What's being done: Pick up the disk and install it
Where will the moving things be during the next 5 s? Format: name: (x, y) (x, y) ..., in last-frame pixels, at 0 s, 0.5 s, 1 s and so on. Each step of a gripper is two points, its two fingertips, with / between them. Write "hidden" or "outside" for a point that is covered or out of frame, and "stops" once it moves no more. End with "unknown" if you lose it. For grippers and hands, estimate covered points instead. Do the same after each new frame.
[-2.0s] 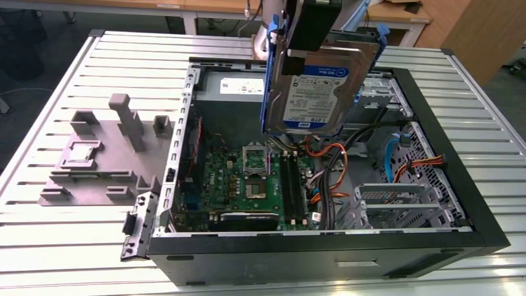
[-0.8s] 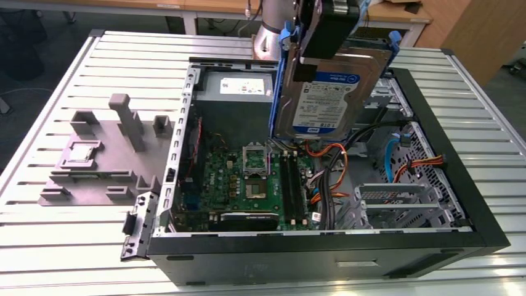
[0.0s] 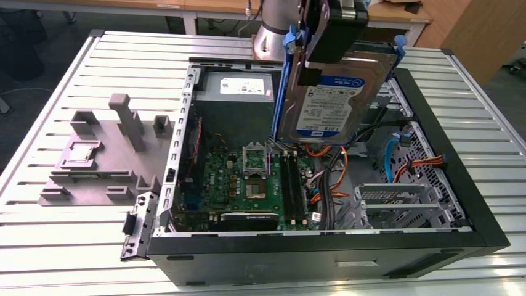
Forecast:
hard disk in blue caddy: (329, 95) (335, 100) (341, 106) (347, 111) (353, 113) (359, 118) (365, 122) (372, 124) (376, 126) (383, 128) (394, 128)
black two-finger gripper: (308, 85)/(308, 77) (314, 92)/(314, 84) (320, 99)/(320, 90) (326, 105)/(326, 96) (332, 107)/(332, 98) (338, 113)/(338, 103) (345, 117)/(344, 108) (352, 119)/(351, 109) (357, 122)/(356, 112) (365, 124)/(364, 114) (376, 124)/(375, 114)

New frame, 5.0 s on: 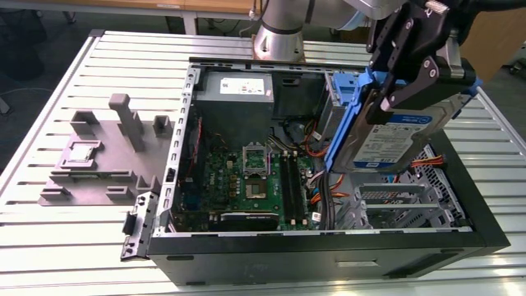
hard disk in blue caddy: (394, 128) (399, 129) (402, 132) (408, 136) (413, 139) (420, 139) (426, 140) (429, 143) (431, 147) (433, 150) (435, 153)
black two-finger gripper: (376, 124)/(375, 114) (381, 125)/(379, 115) (385, 127)/(383, 118) (390, 132)/(389, 122) (397, 134)/(395, 124) (404, 135)/(402, 125) (412, 136)/(409, 126) (415, 138)/(412, 129) (416, 142)/(414, 132) (418, 146)/(416, 136) (420, 149)/(418, 139)

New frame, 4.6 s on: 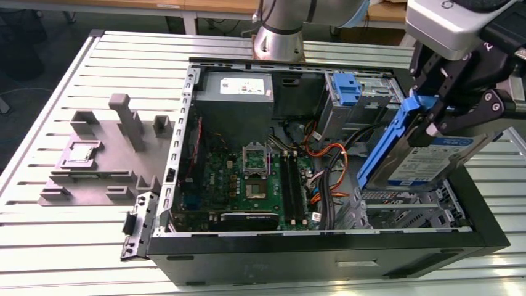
hard disk in blue caddy: (433, 150) (435, 153) (437, 156) (437, 159) (436, 161) (435, 163) (433, 165) (432, 167) (430, 168) stops
black two-finger gripper: (418, 146)/(416, 136) (421, 150)/(418, 139) (423, 153)/(421, 142) (423, 156)/(420, 145) (422, 158)/(419, 148) (421, 160)/(418, 150) (419, 162)/(417, 152) (418, 164)/(415, 154) (417, 166)/(414, 155) stops

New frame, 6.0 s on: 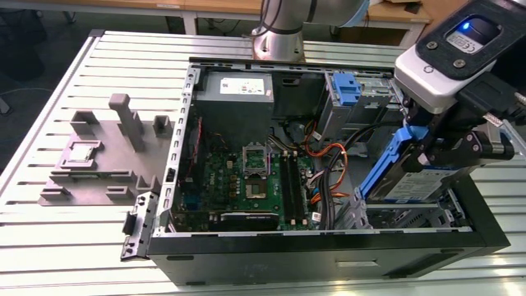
hard disk in blue caddy: (425, 174) (424, 176) (422, 177) (421, 178) (420, 180) (419, 181) (418, 182) (417, 183) (416, 184) stops
black two-finger gripper: (412, 172)/(409, 161) (410, 173)/(408, 163) (409, 175)/(407, 164) (408, 177)/(405, 166) (406, 178)/(404, 167) (405, 179)/(403, 168) (404, 180)/(402, 169) (403, 181)/(401, 171) (402, 182)/(400, 172) stops

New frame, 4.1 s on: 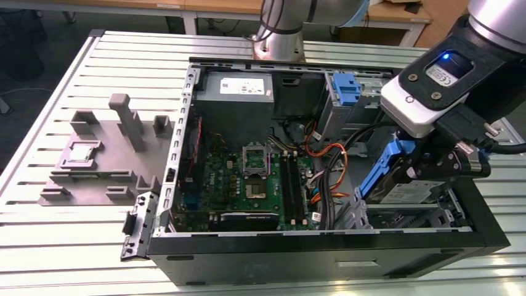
hard disk in blue caddy: (416, 184) (415, 185) (414, 187) (413, 188) (412, 189) (412, 189) (412, 189) (410, 191) (409, 192) (409, 193) (400, 201)
black two-finger gripper: (402, 183)/(399, 173) (401, 184)/(398, 174) (400, 185)/(397, 175) (399, 186)/(396, 177) (399, 187)/(396, 177) (399, 187)/(396, 177) (399, 187)/(396, 178) (397, 189)/(395, 179) (396, 191)/(394, 181) stops

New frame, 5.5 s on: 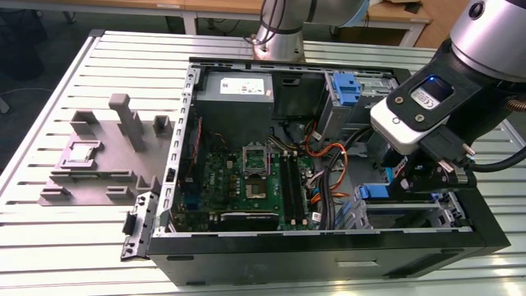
black two-finger gripper: (398, 200)/(391, 173) (395, 195)/(390, 175) (391, 190)/(388, 178) (390, 187)/(387, 179) (390, 187)/(387, 179) (390, 187)/(387, 179) (390, 187)/(387, 179) (391, 187)/(388, 179) (394, 187)/(392, 179) (399, 186)/(397, 179) (402, 186)/(399, 178)

